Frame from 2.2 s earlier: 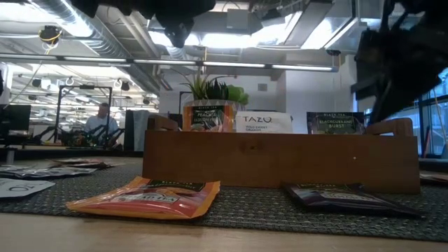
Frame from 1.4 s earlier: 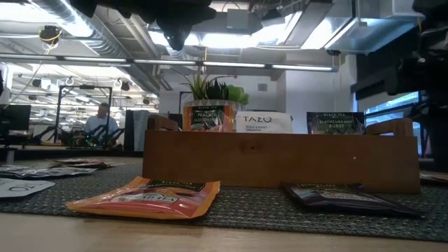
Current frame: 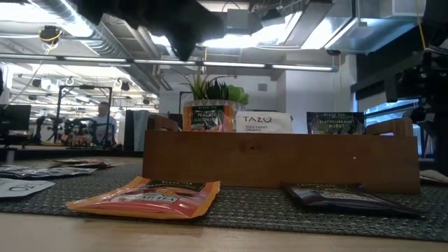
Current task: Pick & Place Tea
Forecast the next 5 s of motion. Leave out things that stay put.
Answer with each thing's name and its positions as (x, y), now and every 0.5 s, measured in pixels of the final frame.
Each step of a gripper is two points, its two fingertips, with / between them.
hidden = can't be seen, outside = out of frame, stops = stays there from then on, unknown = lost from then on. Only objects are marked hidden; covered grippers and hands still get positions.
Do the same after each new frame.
dark purple tea packet: (346, 199) (346, 199) (346, 199) (346, 199) (346, 199) (346, 199) (346, 199) (349, 199) (352, 199) (357, 199) (368, 200)
robot's left gripper: (226, 33)/(223, 25) (257, 61)/(256, 55) (268, 31)/(268, 23) (317, 27)/(319, 19) (323, 42)/(324, 35) (318, 38)/(320, 27) (324, 46)/(333, 35) (344, 69)/(360, 60) (348, 143)/(366, 145) (334, 212)/(352, 221) (334, 233)/(355, 248)
robot's right gripper: (444, 179)/(443, 178) (424, 172)/(422, 171) (382, 130)/(381, 130) (394, 131)/(392, 131) (380, 125)/(379, 124) (377, 124)/(376, 124) (389, 114)/(388, 115) outside (411, 72)/(406, 75) (409, 133)/(399, 138) (393, 130)/(383, 167)

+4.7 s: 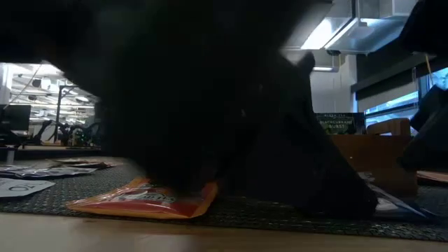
dark purple tea packet: (364, 200) (371, 201) (370, 201) (369, 201) (367, 202) (351, 162) (325, 106) (314, 115) (313, 126) (316, 137) (317, 142)
wooden tea caddy: (281, 159) (274, 159) (262, 158) (261, 158) (256, 157) stops
robot's left gripper: (333, 224)/(352, 236) (334, 235)/(354, 251) (331, 232)/(350, 249) (339, 222)/(358, 238) (338, 218)/(357, 233) (337, 170)/(356, 180) outside outside outside outside (158, 175)/(155, 177)
robot's right gripper: (419, 137)/(400, 154) (369, 137)/(370, 171) (354, 155)/(358, 177) (355, 153)/(355, 167) (359, 180)/(359, 185) (361, 161)/(361, 162) (332, 46)/(332, 47) (326, 81)/(326, 82) (327, 99)/(327, 99) (330, 100)/(329, 99) outside/(316, 24)

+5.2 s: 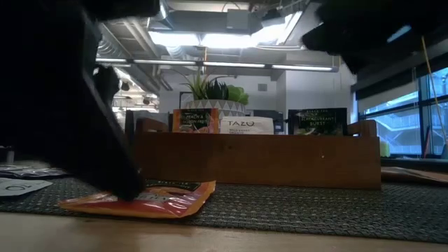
orange tea packet: (146, 199) (102, 208) (122, 227) (122, 228) (125, 226) (112, 228) (146, 147) (170, 124) (188, 121) (194, 130) (194, 137)
robot's left gripper: (150, 186)/(148, 190) (94, 208)/(79, 218) outside outside outside (79, 223)/(50, 247) outside outside outside outside outside
robot's right gripper: (316, 9)/(303, 34) (217, 69)/(223, 87) (163, 157)/(183, 172) (179, 184)/(199, 199) (197, 198)/(203, 203) (202, 199)/(203, 199) (191, 104)/(191, 104) (202, 53)/(202, 53) (211, 82)/(211, 82) (214, 91)/(215, 90) (207, 71)/(212, 69)

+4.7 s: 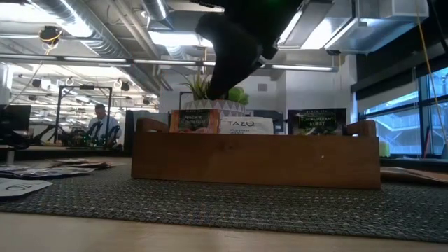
robot's right gripper: (212, 92)/(215, 90) (238, 44)/(239, 44) outside outside outside outside outside outside outside outside outside

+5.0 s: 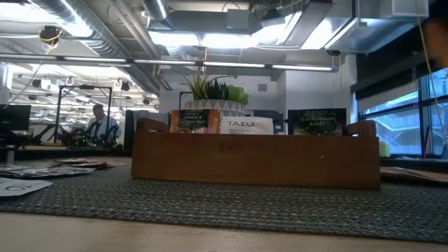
orange tea packet: (445, 46) (440, 125) (434, 204) (434, 204) (434, 206) (441, 207) (439, 207) (438, 207) (438, 207) (440, 207) (436, 202)
robot's right gripper: outside (364, 25)/(363, 26) outside outside outside/(439, 124) outside outside outside outside stops

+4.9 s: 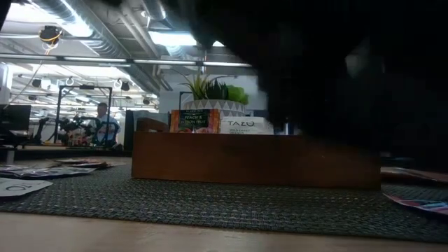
orange tea packet: (194, 137) (194, 137) (194, 137) (194, 137) (193, 139) (193, 144) (191, 148) stops
orange tea packet: (438, 206) (431, 189) (399, 146) (261, 40) (209, 81) (196, 100) (195, 134) (195, 142) stops
robot's right gripper: outside outside (420, 98)/(420, 98) (285, 1)/(285, 1) (224, 45)/(224, 45) (217, 73)/(217, 73) (209, 94)/(210, 95) (207, 55)/(213, 62) outside/(400, 2) outside outside

